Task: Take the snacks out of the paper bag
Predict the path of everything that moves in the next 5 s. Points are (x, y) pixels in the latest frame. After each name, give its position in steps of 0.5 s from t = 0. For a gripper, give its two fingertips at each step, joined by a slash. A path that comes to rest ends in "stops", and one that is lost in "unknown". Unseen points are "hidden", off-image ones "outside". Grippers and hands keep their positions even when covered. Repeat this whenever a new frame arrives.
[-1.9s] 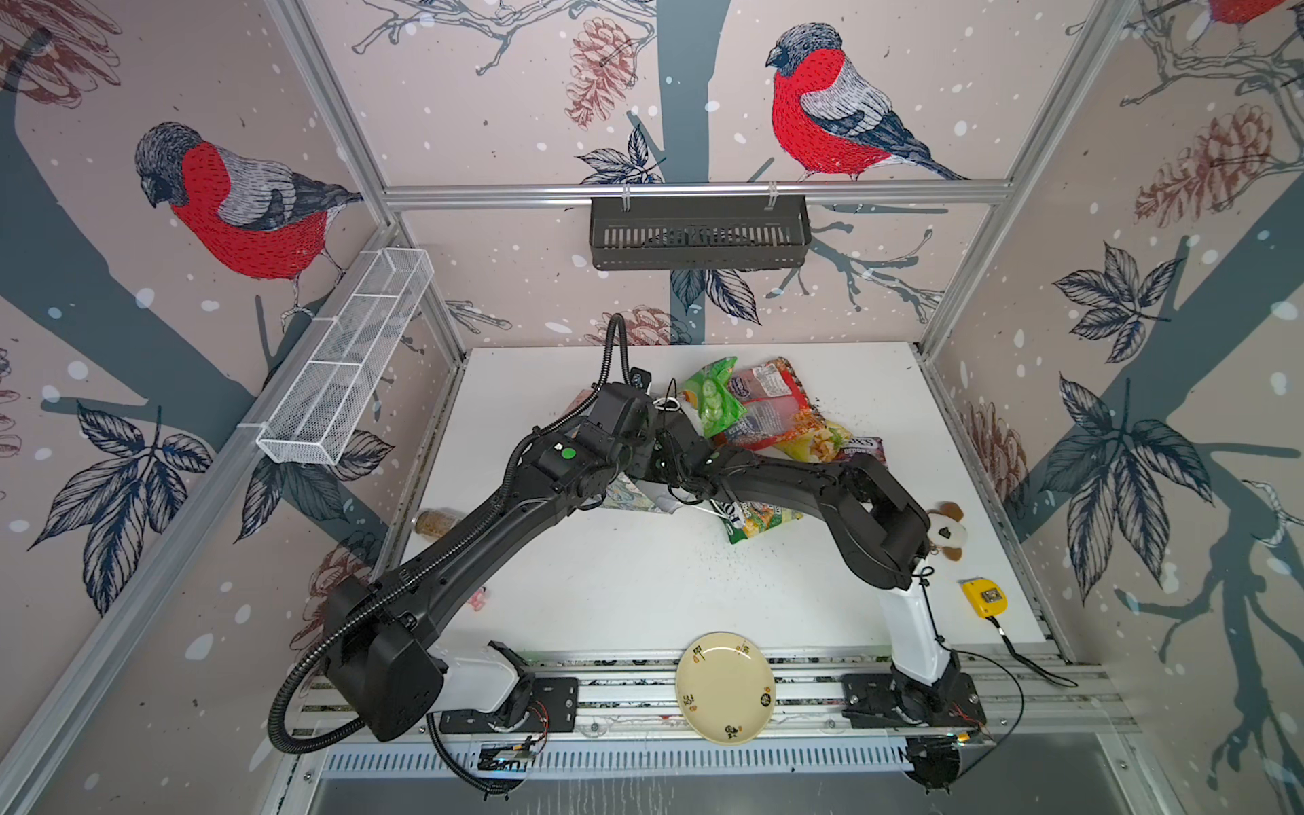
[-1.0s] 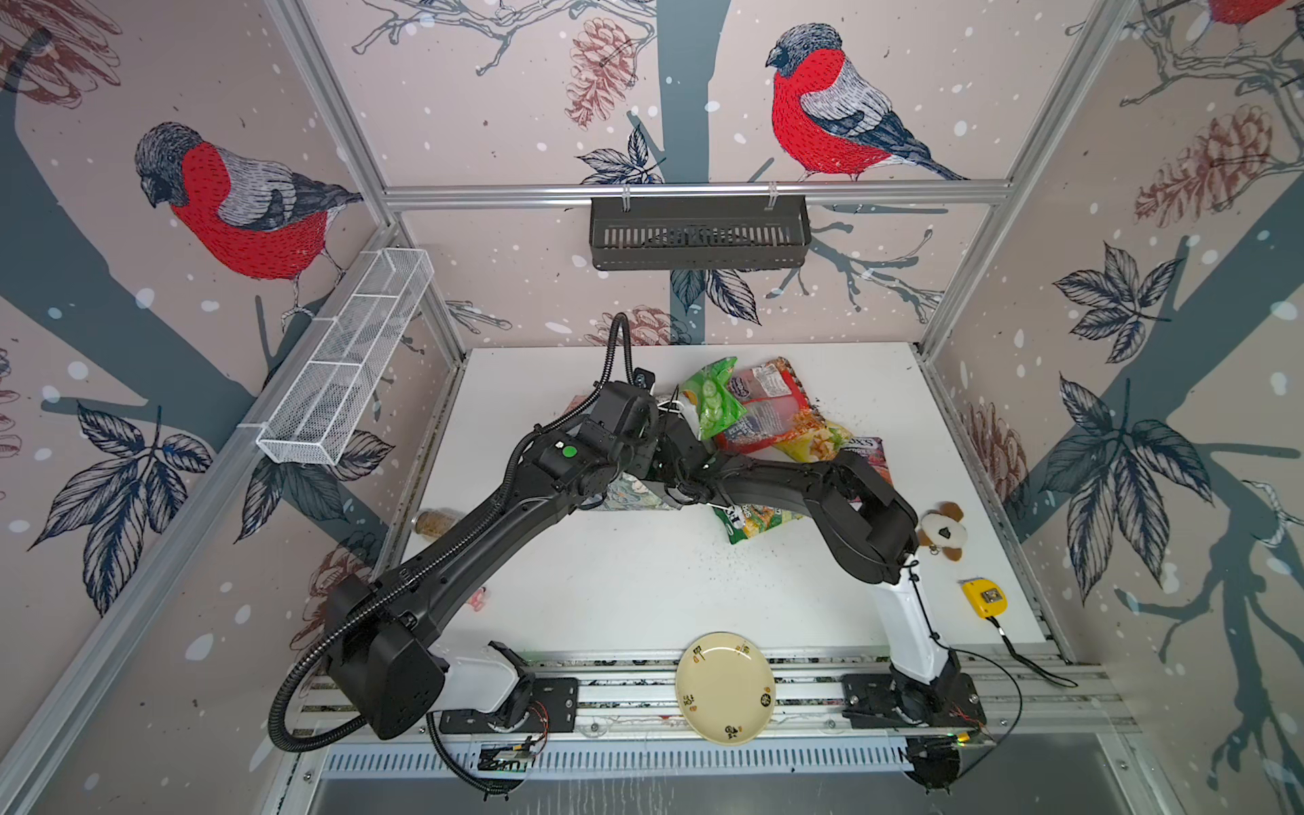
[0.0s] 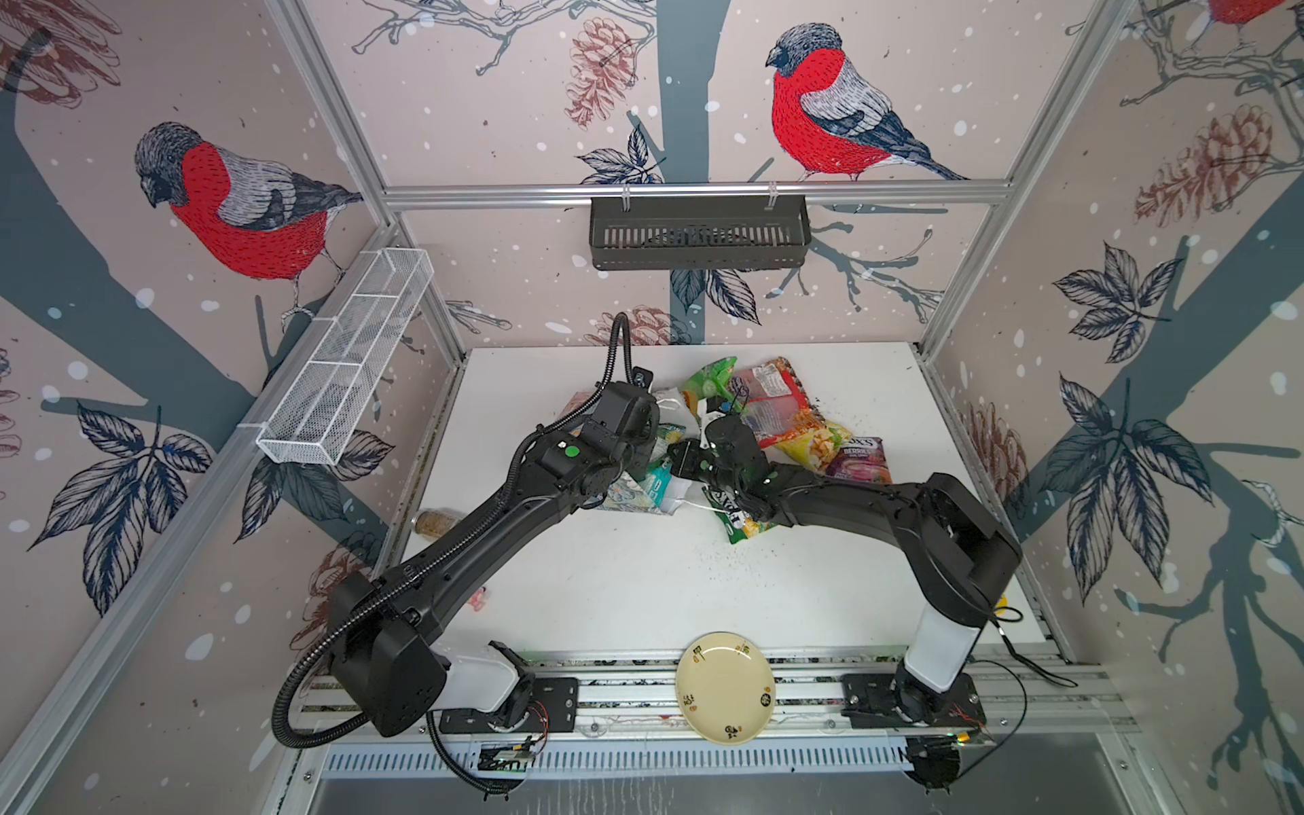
teal Fox's candy bag: (652, 483) (655, 485) (652, 485) (651, 482) (648, 480) (646, 479) hidden (662, 460) (681, 442) (734, 445) (812, 483)
robot's right gripper: (669, 448)/(669, 448) (677, 448)/(678, 448) (668, 460)/(676, 461) (665, 455)/(677, 458) (659, 471)/(674, 475) (649, 474)/(665, 478) (651, 474)/(654, 475) (664, 449)/(664, 449) (681, 433)/(681, 433) (735, 415)/(735, 415) (819, 477)/(819, 477)

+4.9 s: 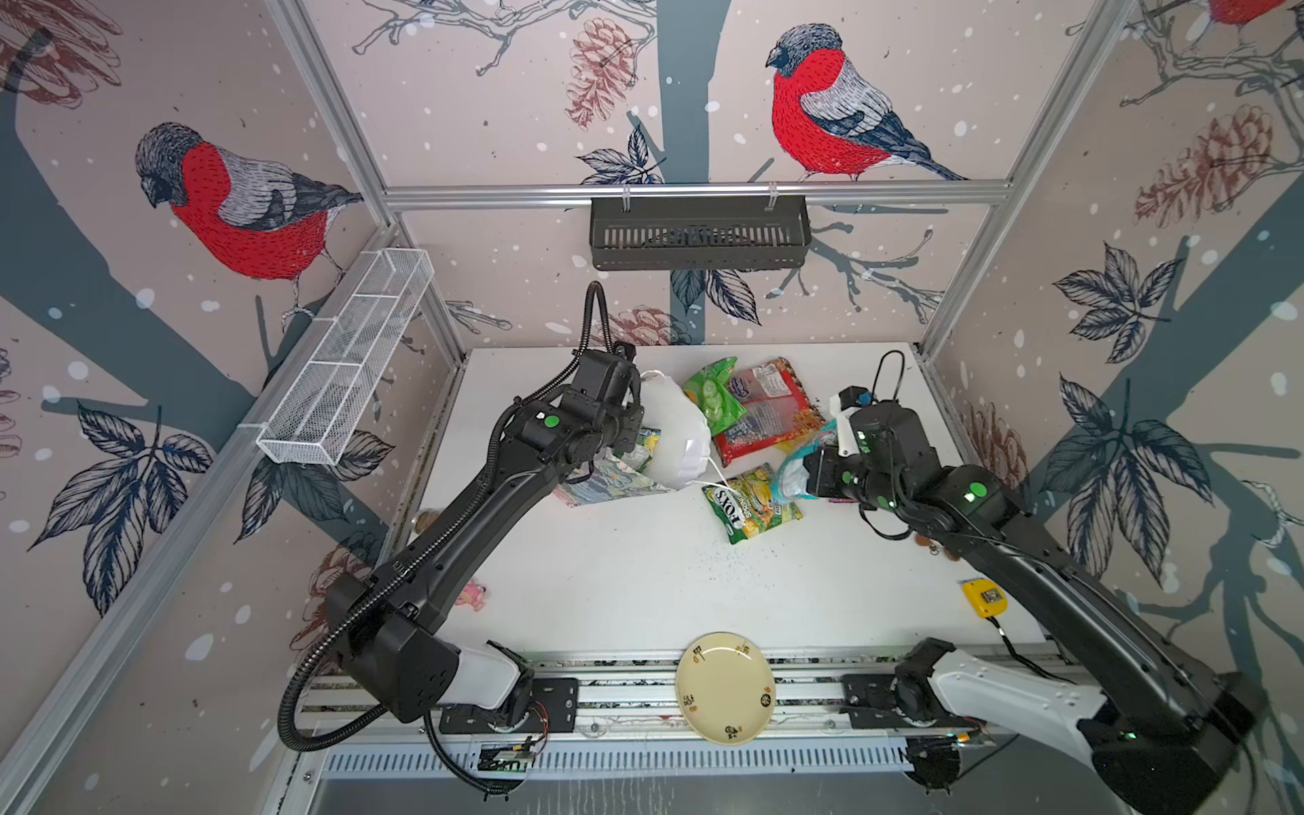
patterned paper bag: (634, 442) (634, 444) (634, 448) (634, 448) (633, 448) (634, 455) (643, 471) (656, 478) (666, 482) (665, 475) (659, 466)
teal Fox's candy bag: (803, 467) (848, 550) (870, 558) (850, 547) (839, 540) stops
green-yellow Fox's candy bag: (638, 452) (640, 458) (642, 465) (642, 465) (642, 465) (641, 470) (643, 482) (655, 480) (664, 478) (664, 473) hidden
robot's left gripper: (619, 412)/(619, 413) (614, 413)/(615, 413) (609, 414)/(611, 414) (607, 413)/(608, 413) (607, 414)/(608, 414) (605, 419)/(606, 419) (622, 439)/(623, 440) (652, 478)/(653, 479) (667, 458)/(667, 458) (667, 449)/(668, 449) (666, 445)/(667, 445)
robot's right gripper: (805, 460)/(806, 461) (852, 533)/(853, 533) (854, 537)/(855, 537) (809, 528)/(815, 527) (796, 521)/(811, 521) (789, 447)/(808, 450) (752, 450)/(768, 456) (752, 461)/(768, 466) (735, 473)/(744, 474) (681, 500)/(692, 505) (671, 484)/(688, 490)

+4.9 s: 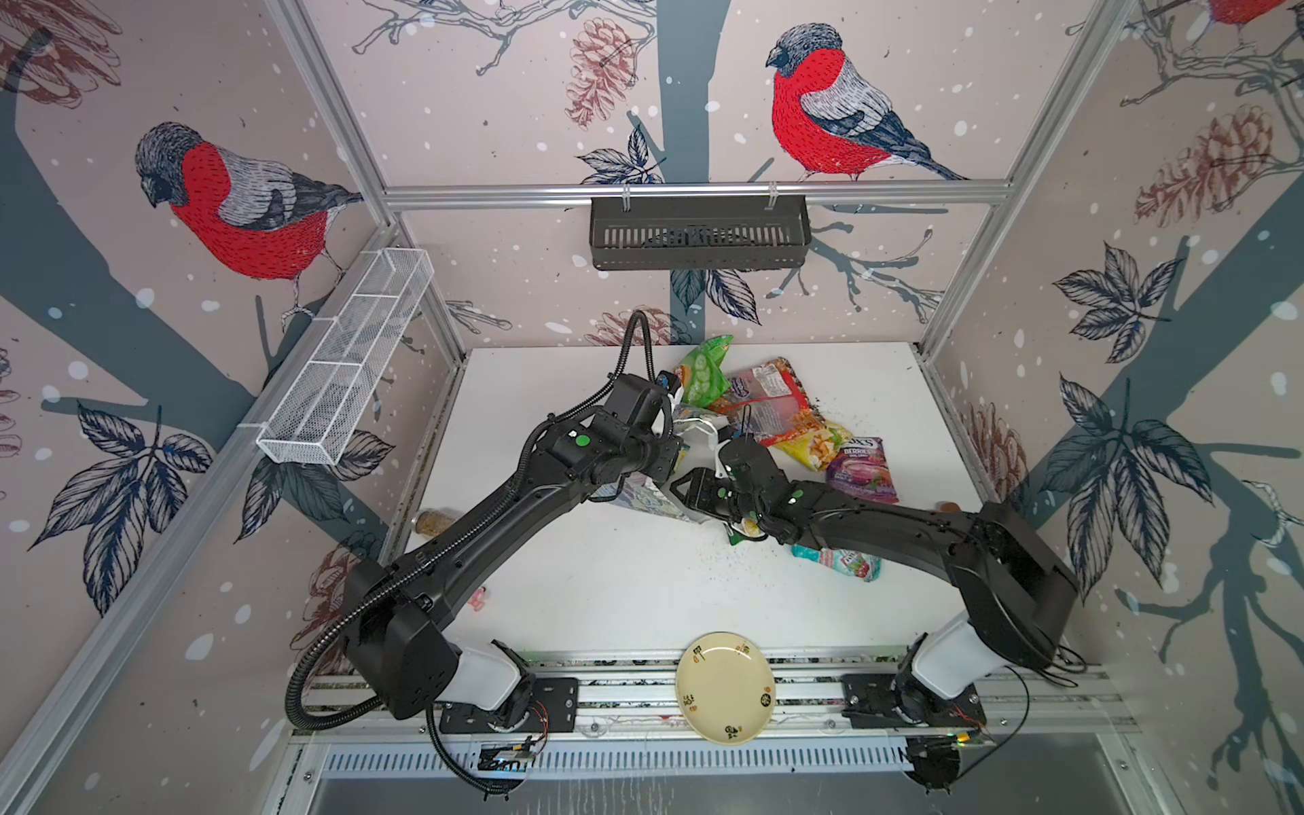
patterned paper bag: (660, 467) (654, 465) (648, 464) (639, 461) (634, 462) (630, 460) (630, 455) (632, 448) (632, 442) (621, 430) (618, 435)
green-yellow Fox's candy bag: hidden hidden hidden hidden hidden (647, 477) (653, 468) (662, 454) (687, 422) (752, 399) (738, 427)
robot's left gripper: (666, 445)/(667, 445) (669, 441)/(670, 441) (678, 444)/(679, 445) (671, 447)/(672, 448) (660, 453)/(661, 453) (643, 455)/(644, 456) (639, 447)/(640, 448) (645, 434)/(646, 435) (642, 422)/(643, 423) (604, 401)/(605, 402) (585, 409)/(586, 409)
robot's right gripper: (671, 487)/(686, 493) (665, 489)/(685, 495) (646, 485)/(667, 491) (637, 485)/(647, 487) (649, 486)/(649, 486) (660, 476)/(660, 476) (669, 468)/(670, 468) (669, 451)/(670, 451) (690, 407)/(691, 407) (759, 376)/(760, 376) (754, 403)/(754, 403)

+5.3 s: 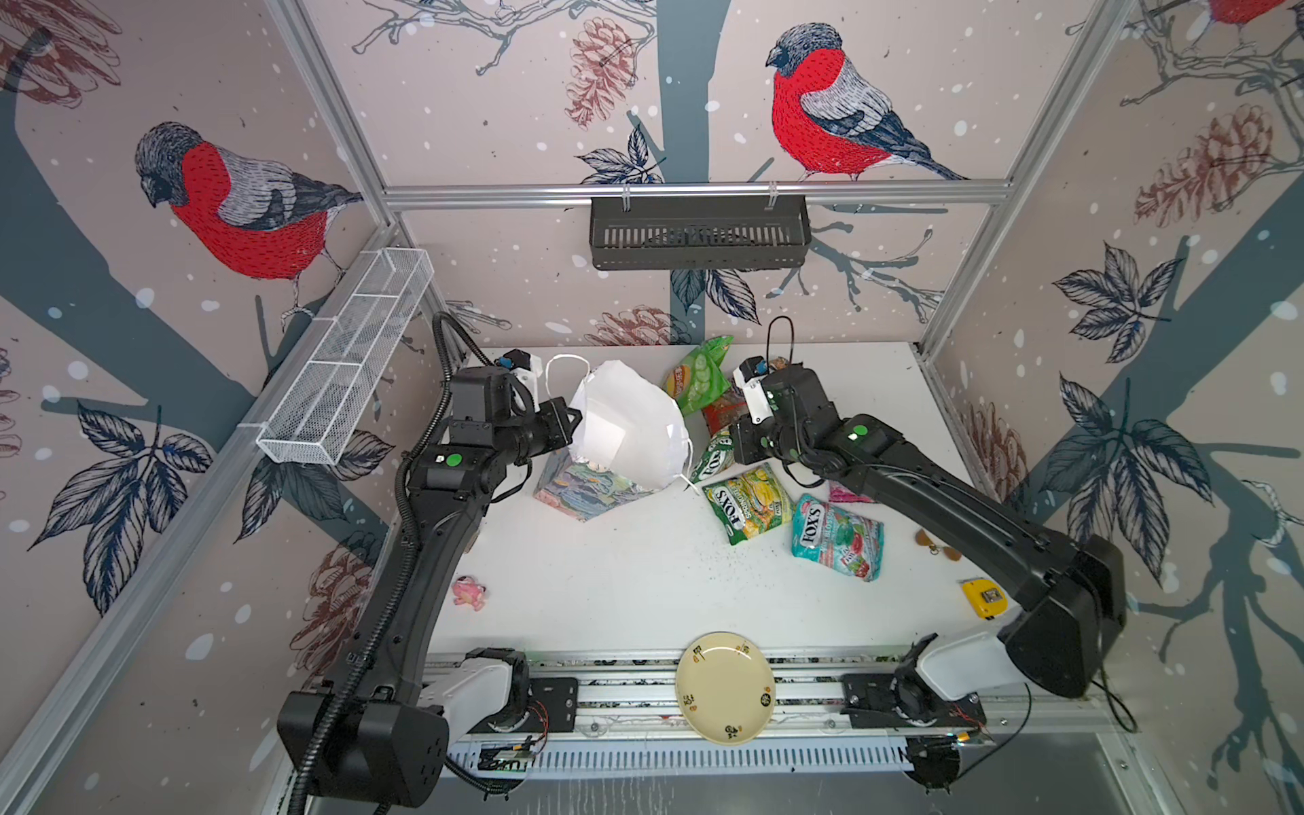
patterned paper bag: (615, 438) (605, 430) (608, 431) (611, 431) (613, 432) (614, 431) (616, 425) (606, 412) (598, 417) (592, 424) (588, 426)
green-yellow Fox's candy bag: (729, 444) (766, 414) (750, 438) (735, 462) (717, 483) (692, 484) stops
robot's left gripper: (579, 415)/(580, 414) (564, 412)/(565, 412) (566, 414)/(567, 413) (571, 420)/(572, 419) (567, 419)/(568, 419) (568, 418)/(569, 417) (575, 416)/(575, 416) (565, 408)/(566, 408) (560, 410)/(567, 407) (539, 396)/(554, 392) (522, 398)/(543, 394)
robot's right gripper: (731, 429)/(731, 429) (770, 391)/(771, 391) (769, 401)/(769, 401) (720, 433)/(721, 433) (693, 456)/(694, 456) (672, 459)/(679, 458) (712, 429)/(724, 429) (754, 418)/(769, 419) stops

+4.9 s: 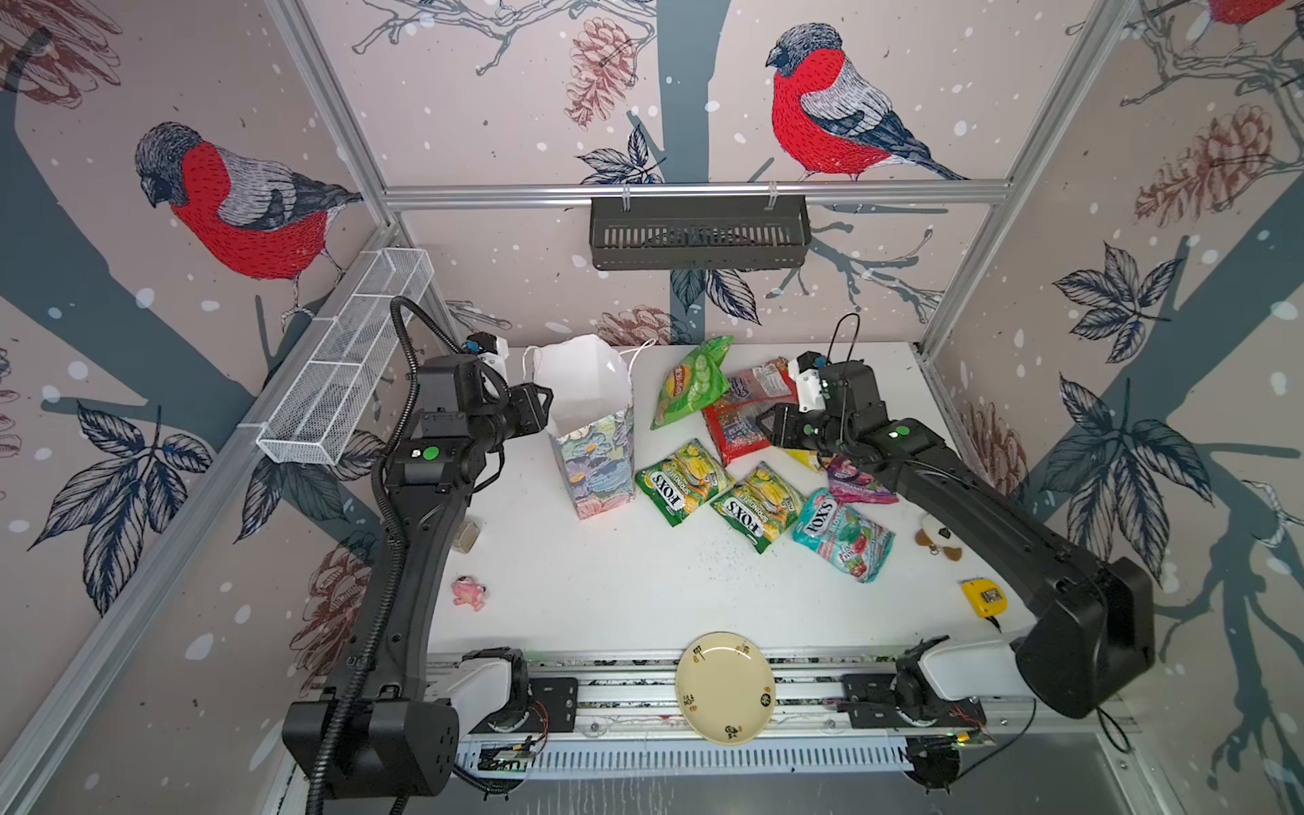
robot's left gripper: (530, 397)/(551, 393) (484, 407)/(510, 401) (481, 421)/(507, 413) (483, 441)/(509, 435) (486, 442)/(512, 436) (500, 491)/(524, 486) (513, 465)/(536, 462) (501, 460)/(550, 455) stops
robot's right gripper: (757, 420)/(774, 422) (761, 415)/(780, 417) (855, 424)/(881, 431) (905, 472)/(936, 484) (884, 454)/(915, 462) (867, 453)/(917, 463) stops

